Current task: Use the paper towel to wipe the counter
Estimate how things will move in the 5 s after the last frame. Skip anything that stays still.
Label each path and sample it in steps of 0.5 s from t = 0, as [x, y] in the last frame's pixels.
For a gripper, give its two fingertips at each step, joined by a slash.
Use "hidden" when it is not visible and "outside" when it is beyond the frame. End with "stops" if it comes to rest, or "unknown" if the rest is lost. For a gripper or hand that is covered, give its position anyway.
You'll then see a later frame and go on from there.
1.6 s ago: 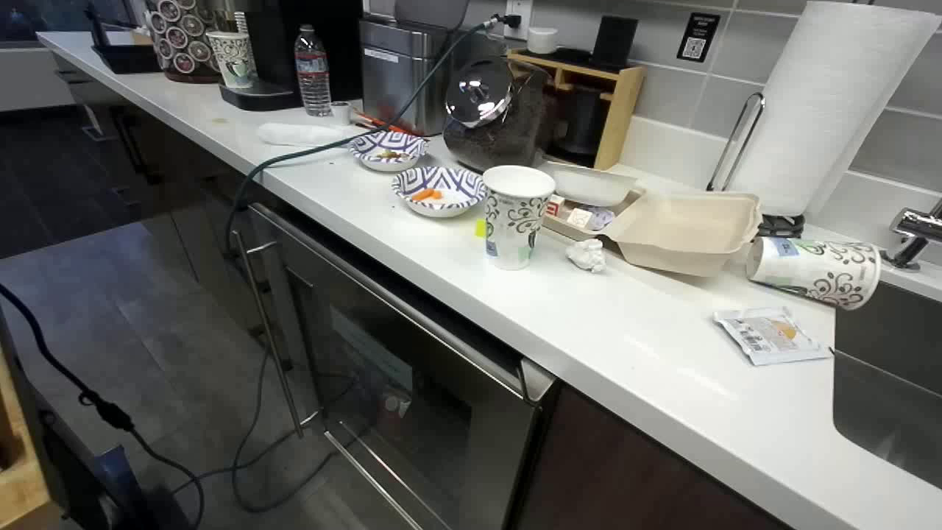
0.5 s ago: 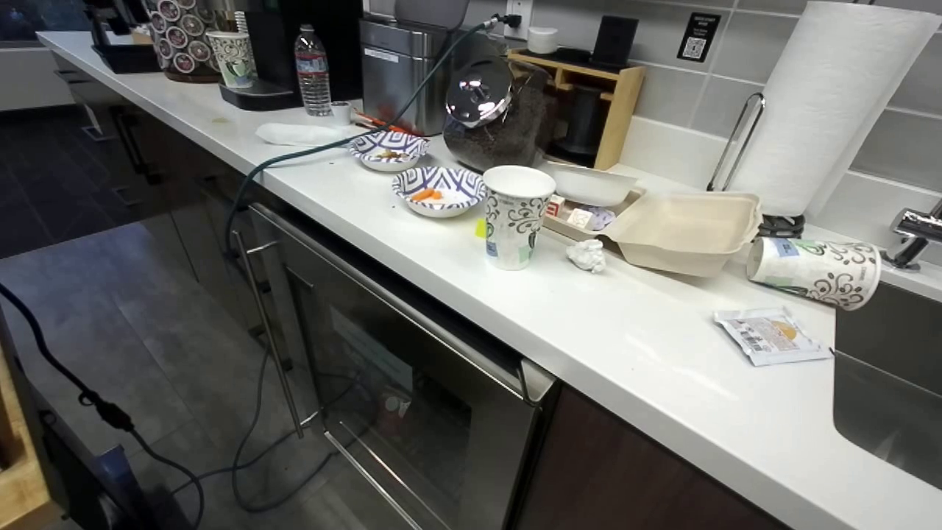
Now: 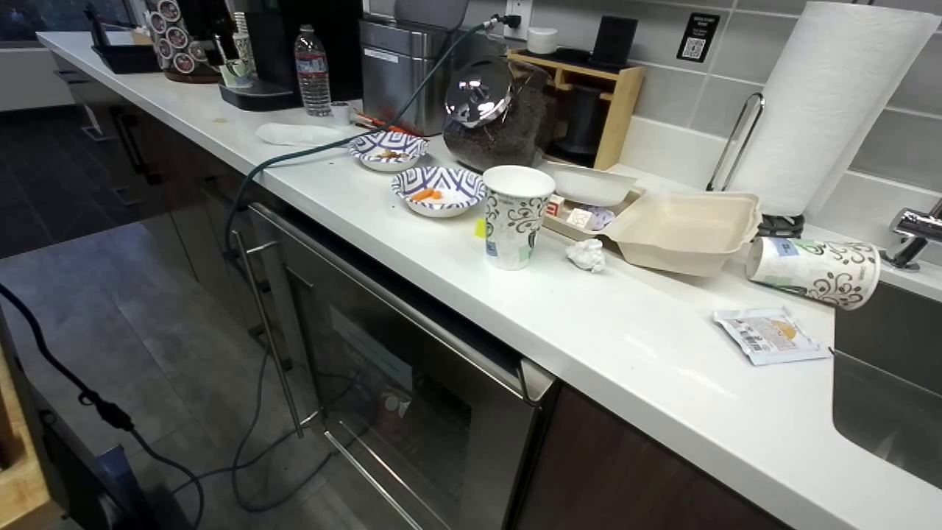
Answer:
white paper towel sheet: [300, 134] [300, 134] [300, 134] [300, 134] [300, 134] [300, 134] [299, 132] [230, 121] [200, 114] [195, 112] [188, 113]
gripper: [219, 66]/[233, 60] [238, 84]/[246, 71] [267, 113]/[274, 98] [283, 110]/[288, 92] [311, 131]/[313, 113] [309, 142]/[311, 130] [307, 142]/[308, 139] [236, 132]/[236, 131] [205, 117]/[205, 116] [196, 127]/[195, 126] [195, 120]/[194, 119]

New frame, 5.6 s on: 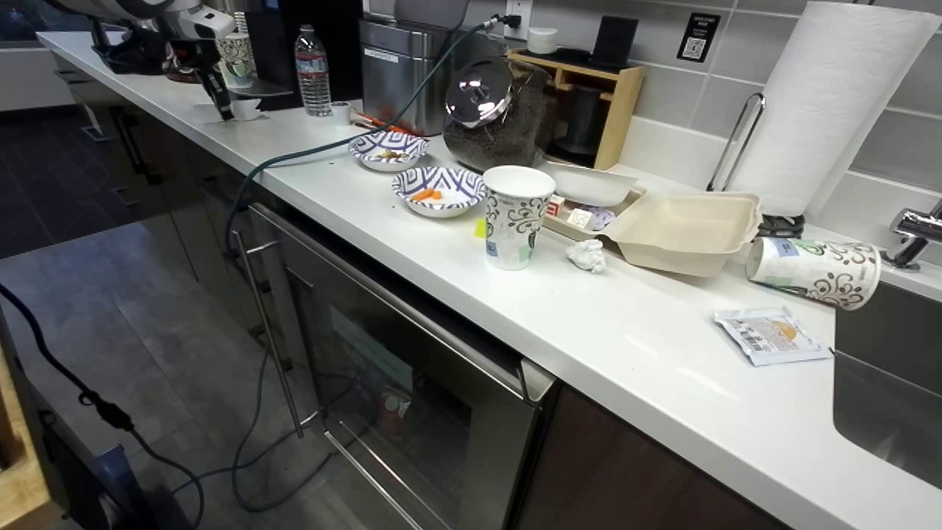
white paper towel sheet: [227, 110] [250, 117] [217, 117] [168, 114] [169, 114] [188, 109] [207, 111] [219, 124] [207, 139] [206, 123] [225, 99]
gripper: [229, 119]/[228, 118] [270, 127]/[269, 127] [223, 125]/[223, 125] [174, 122]/[173, 122] [178, 124]/[178, 123] [185, 117]/[184, 116] [219, 122]/[218, 122] [232, 132]/[232, 132] [209, 154]/[209, 154] [214, 129]/[214, 129] [240, 106]/[241, 106]

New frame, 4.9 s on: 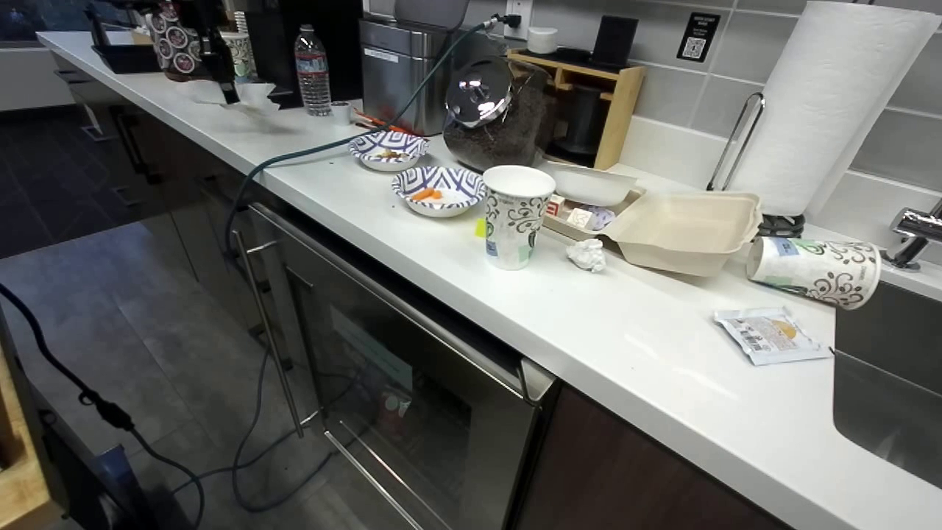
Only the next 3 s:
white paper towel sheet: [227, 94] [220, 112] [174, 105] [222, 120] [252, 127] [260, 129] [265, 130]
gripper: [235, 104]/[235, 103] [230, 120]/[231, 120] [179, 110]/[179, 109] [226, 126]/[226, 125] [261, 136]/[261, 135] [279, 136]/[282, 132] [263, 116]/[270, 106]

